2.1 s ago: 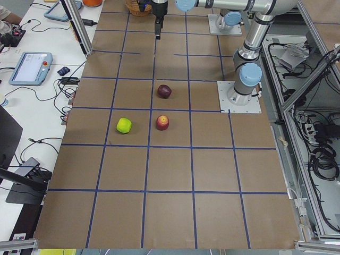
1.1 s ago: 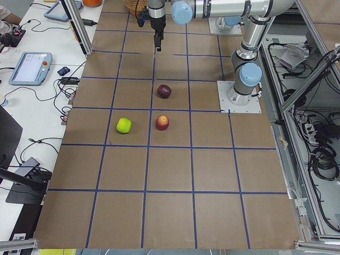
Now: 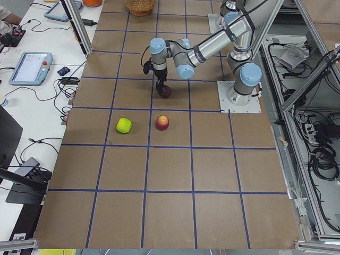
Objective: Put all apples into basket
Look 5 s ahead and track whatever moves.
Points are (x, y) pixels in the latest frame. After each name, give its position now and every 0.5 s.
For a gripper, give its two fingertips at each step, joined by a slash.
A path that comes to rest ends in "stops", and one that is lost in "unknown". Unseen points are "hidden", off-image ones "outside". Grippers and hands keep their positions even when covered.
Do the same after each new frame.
dark red apple: (164, 91) (162, 88) (160, 83) (156, 68) (152, 53) (152, 51) hidden hidden hidden (152, 51) (152, 51)
robot's left gripper: (161, 92)/(165, 82) (161, 95)/(165, 86) (156, 88)/(157, 78) (152, 63)/(151, 54) (151, 57)/(149, 49) (150, 53)/(148, 43) (147, 55)/(147, 44) (147, 77)/(149, 66) (150, 108)/(154, 95) (155, 124)/(159, 111) (160, 129)/(163, 117)
robot's right gripper: outside outside outside outside outside outside (158, 2)/outside (150, 23)/(151, 16) (150, 40)/(150, 33) (150, 47)/(150, 40) (151, 52)/(151, 45)

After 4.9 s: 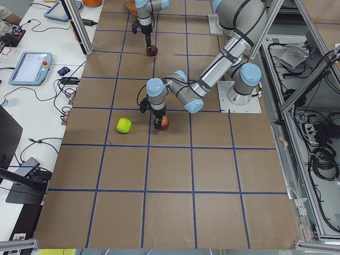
dark red apple: (152, 51) (152, 51) (148, 37) (144, 22) hidden hidden hidden hidden hidden hidden hidden
red-yellow apple: (163, 123) (161, 119) (157, 95) (153, 68) (154, 62) (155, 56) (155, 51) hidden hidden hidden (155, 51)
robot's left gripper: (159, 129)/(163, 116) (158, 126)/(161, 116) (153, 102)/(156, 93) (152, 74)/(152, 66) (153, 58)/(152, 50) (155, 56)/(154, 48) (147, 47)/(146, 37) (143, 45)/(144, 34) (138, 60)/(140, 48) (127, 92)/(129, 79) (118, 116)/(124, 103)
robot's right gripper: (150, 52)/(150, 45) (152, 54)/(152, 47) (152, 52)/(151, 46) (144, 26)/(145, 21) outside outside outside outside outside (140, 9)/(141, 3) (143, 29)/(145, 24)

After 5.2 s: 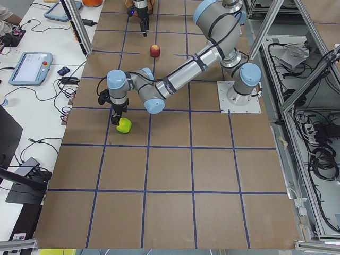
green apple: (124, 125) (125, 118) (125, 111) (128, 99) (137, 75) (147, 56) (157, 48) stops
robot's left gripper: (118, 124)/(125, 112) (118, 132)/(126, 120) (119, 128)/(126, 118) (124, 105)/(129, 95) (134, 79)/(136, 69) (145, 60)/(145, 51) (155, 54)/(156, 46) (154, 53)/(155, 44) (150, 47)/(152, 38) (151, 43)/(152, 34) (157, 43)/(158, 33)
robot's right gripper: (146, 37)/(148, 31) (151, 47)/(153, 41) (153, 53)/(156, 47) (155, 55)/(157, 50) (149, 45)/(152, 40) (139, 17)/(143, 11) outside outside stops

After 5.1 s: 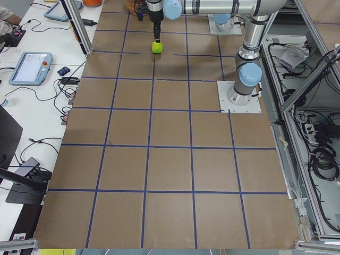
green apple: (157, 47) (157, 47) (157, 47) (157, 47) (157, 47) (157, 47) (157, 47) (157, 47) (151, 33) (144, 17) (139, 8)
robot's right gripper: (143, 2)/outside outside (140, 7)/(142, 1) (144, 22)/(146, 17) (152, 37)/(152, 30) (155, 45)/(155, 38) (156, 50)/(157, 43) (157, 52)/(157, 45) (155, 51)/(155, 45) (144, 28)/(146, 23) (137, 7)/(140, 1)

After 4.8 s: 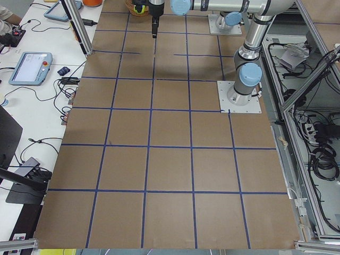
robot's right gripper: (138, 12)/(141, 7) (139, 2)/outside (139, 1)/outside (140, 6)/(141, 0) (140, 8)/(142, 3) (140, 8)/(141, 2) outside outside outside outside outside

